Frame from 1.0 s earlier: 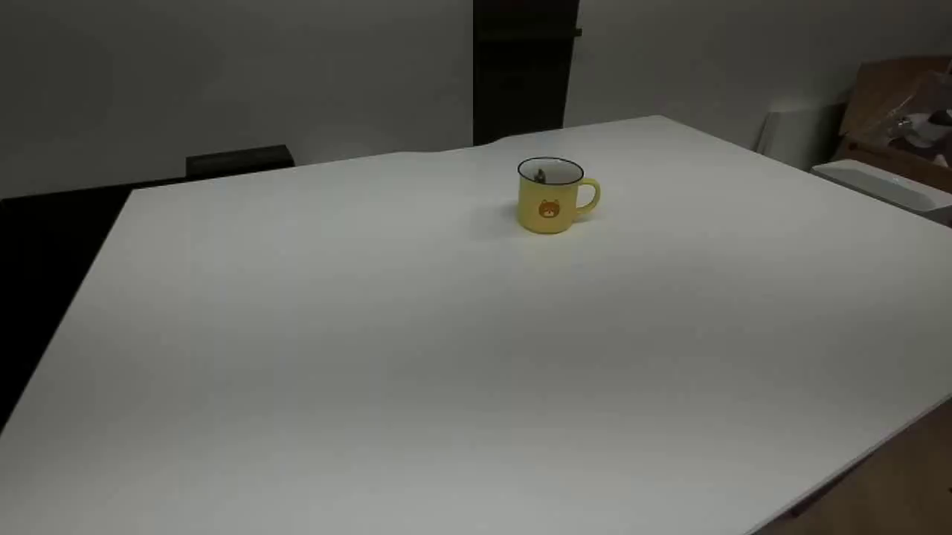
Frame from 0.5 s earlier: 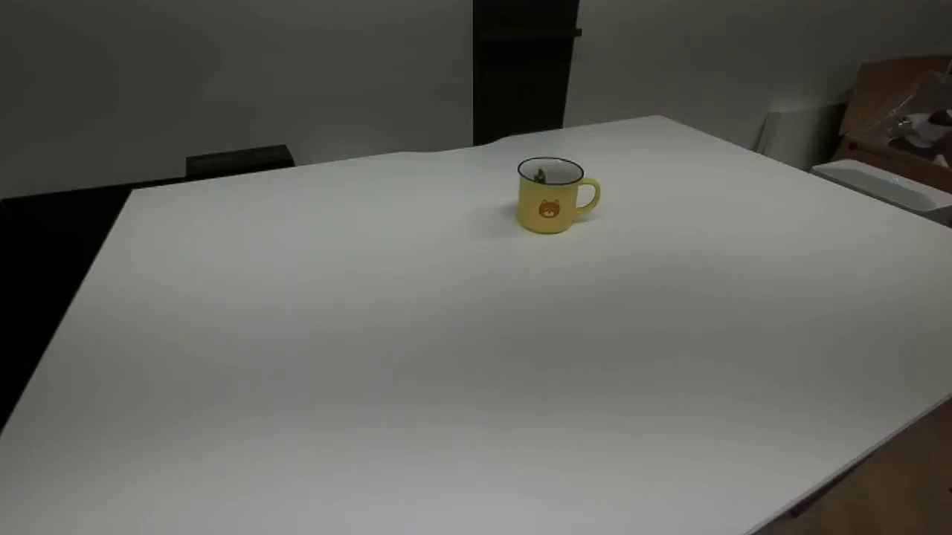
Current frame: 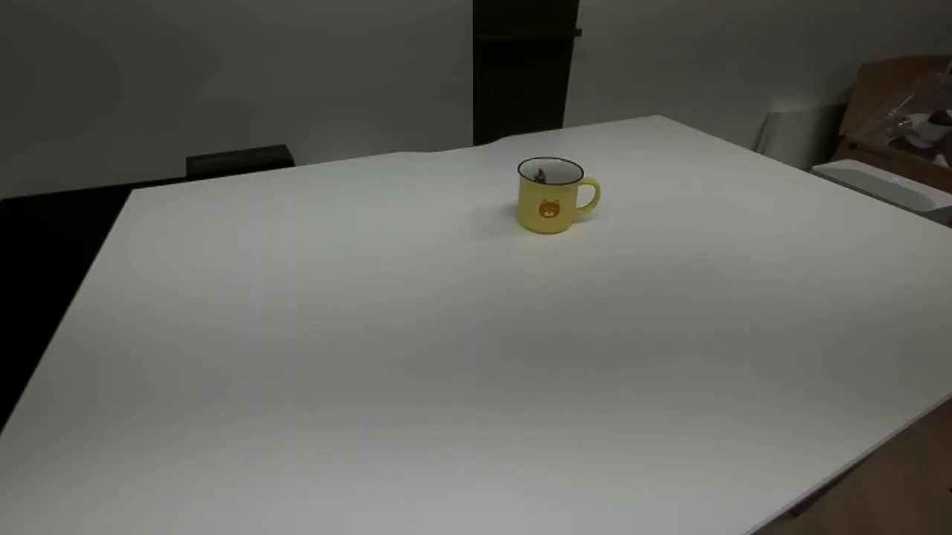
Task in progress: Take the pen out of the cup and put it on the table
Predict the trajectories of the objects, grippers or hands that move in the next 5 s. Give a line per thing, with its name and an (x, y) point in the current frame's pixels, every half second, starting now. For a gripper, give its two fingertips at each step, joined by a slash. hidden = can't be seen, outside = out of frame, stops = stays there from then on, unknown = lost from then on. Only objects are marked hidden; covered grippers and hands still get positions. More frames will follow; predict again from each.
gripper: outside outside outside/(612, 1) (679, 1)/(606, 10) (646, 50)/(579, 70) (598, 97)/(537, 120) (578, 118)/(520, 138) (596, 141)/(541, 163) (590, 158)/(536, 181) (572, 156)/(520, 179) (565, 170)/(538, 183)

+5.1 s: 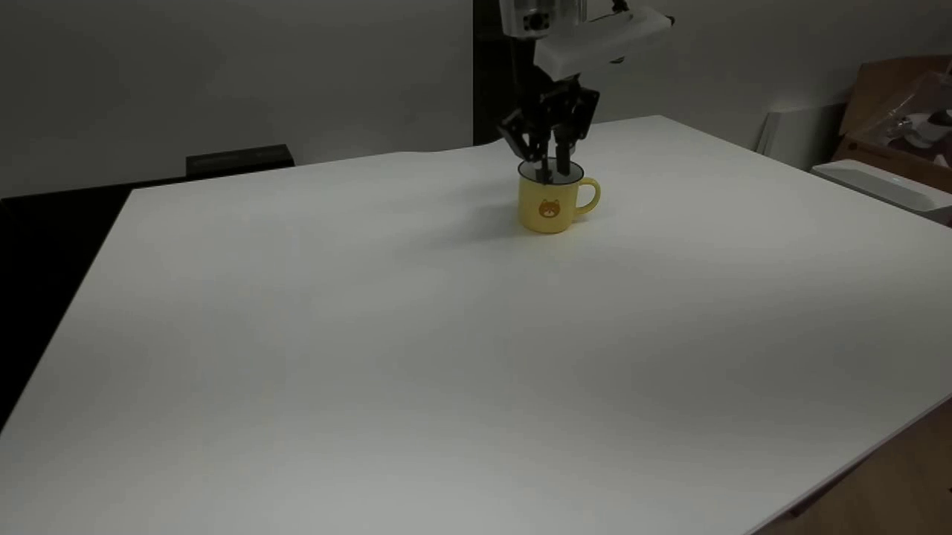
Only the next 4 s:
black pen: (541, 196) (539, 185) (533, 161) (521, 123) (512, 121) (512, 159) (504, 201) (517, 216) (509, 218)
gripper: (562, 173)/(541, 182) (556, 170)/(546, 175) (550, 132)/(539, 136) (524, 84)/(513, 89) (519, 75)/(509, 83) (526, 127)/(518, 134) (519, 173)/(511, 179) (536, 188)/(529, 193) (532, 191)/(527, 194)

